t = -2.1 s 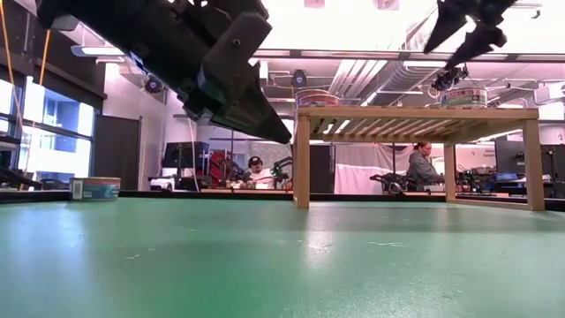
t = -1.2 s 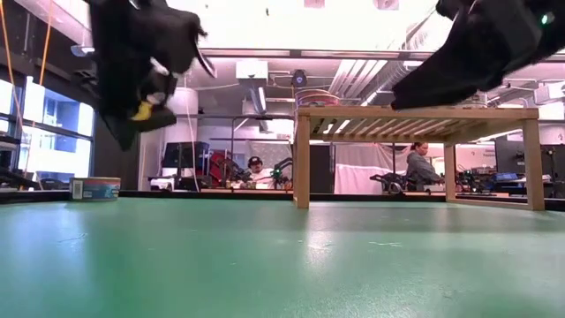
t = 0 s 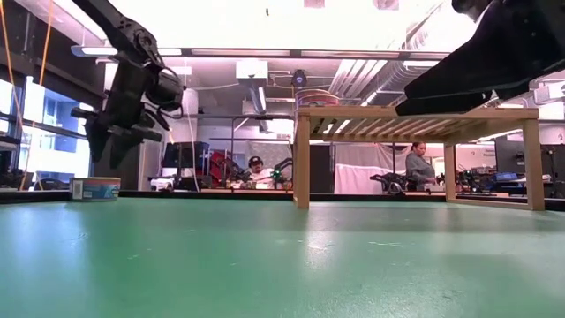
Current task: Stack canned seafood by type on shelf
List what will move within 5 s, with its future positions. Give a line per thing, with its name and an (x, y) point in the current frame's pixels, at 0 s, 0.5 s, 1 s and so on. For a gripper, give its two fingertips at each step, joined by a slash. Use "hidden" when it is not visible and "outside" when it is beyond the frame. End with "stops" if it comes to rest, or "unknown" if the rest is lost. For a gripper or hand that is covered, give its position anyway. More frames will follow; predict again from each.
blue-labelled seafood can: (95, 189) (95, 189) (100, 190) (188, 193) (238, 195) (243, 195) (241, 195) (250, 187) (266, 174) (282, 160) (313, 80)
robot's left gripper: (98, 162)/(113, 168) (106, 169)/(106, 169) (99, 182)/(99, 182) (188, 177)/(188, 177) (258, 120)/(258, 120) (171, 194)/(171, 194) (207, 176)/(207, 176) (224, 191)/(224, 191) (245, 204)/(245, 204) (202, 189)/(202, 189) (197, 183)/(197, 183)
robot's right gripper: (406, 93)/(397, 112) (407, 86)/(399, 108) (404, 78)/(397, 103) (401, 78)/(397, 99) (386, 85)/(385, 107) (311, 168)/(315, 176) (257, 182)/(273, 190) (236, 198)/(252, 200) (244, 204)/(256, 204) (272, 191)/(282, 190) (308, 37)/(316, 58)

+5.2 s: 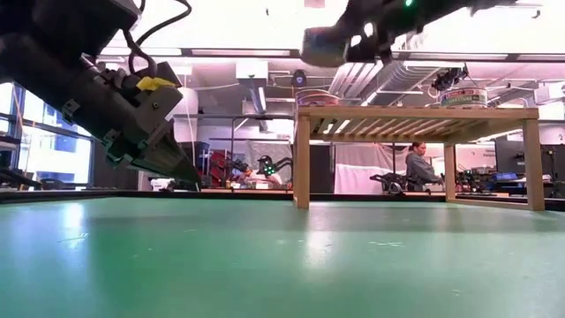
blue-labelled seafood can: (324, 48) (319, 68) (317, 82) (317, 87) stops
robot's right gripper: (317, 39)/(331, 59) (318, 67)/(334, 83) (308, 83)/(326, 96) (309, 88)/(328, 100) (310, 89)/(329, 100) (310, 90)/(328, 101) (311, 92)/(329, 102) (317, 86)/(335, 96) (336, 76)/(348, 85) (338, 104)/(345, 104) (334, 110)/(334, 110)

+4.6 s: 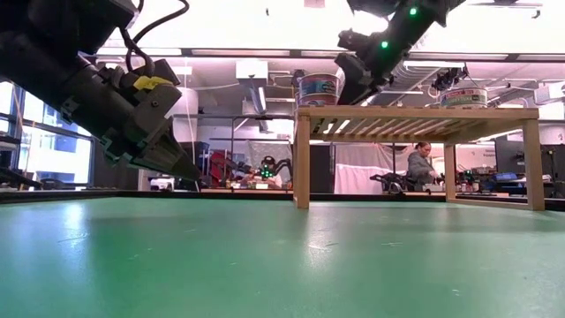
robot's left gripper: (197, 176)/(197, 176) (197, 176)/(197, 176) (196, 177)/(196, 177) (198, 175)/(198, 175) (210, 161)/(210, 161) (241, 115)/(241, 115) (178, 70)/(178, 70) (155, 60)/(155, 60) (155, 62)/(155, 62) (154, 65)/(154, 65) (153, 76)/(153, 76)
robot's right gripper: (337, 108)/(342, 108) (335, 111)/(335, 111) (342, 102)/(342, 102) (385, 60)/(386, 60) (441, 59)/(440, 60) (477, 35)/(476, 36) (490, 19)/(488, 20) (484, 21)/(483, 23) (463, 29)/(463, 30) (451, 72)/(451, 72) (449, 82)/(449, 82)

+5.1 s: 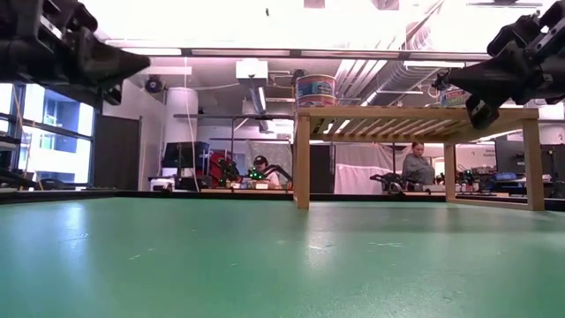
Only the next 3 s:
robot's left gripper: (150, 64)/(150, 64) (143, 52)/(143, 52) (126, 45)/(126, 45) (126, 62)/(126, 62) stops

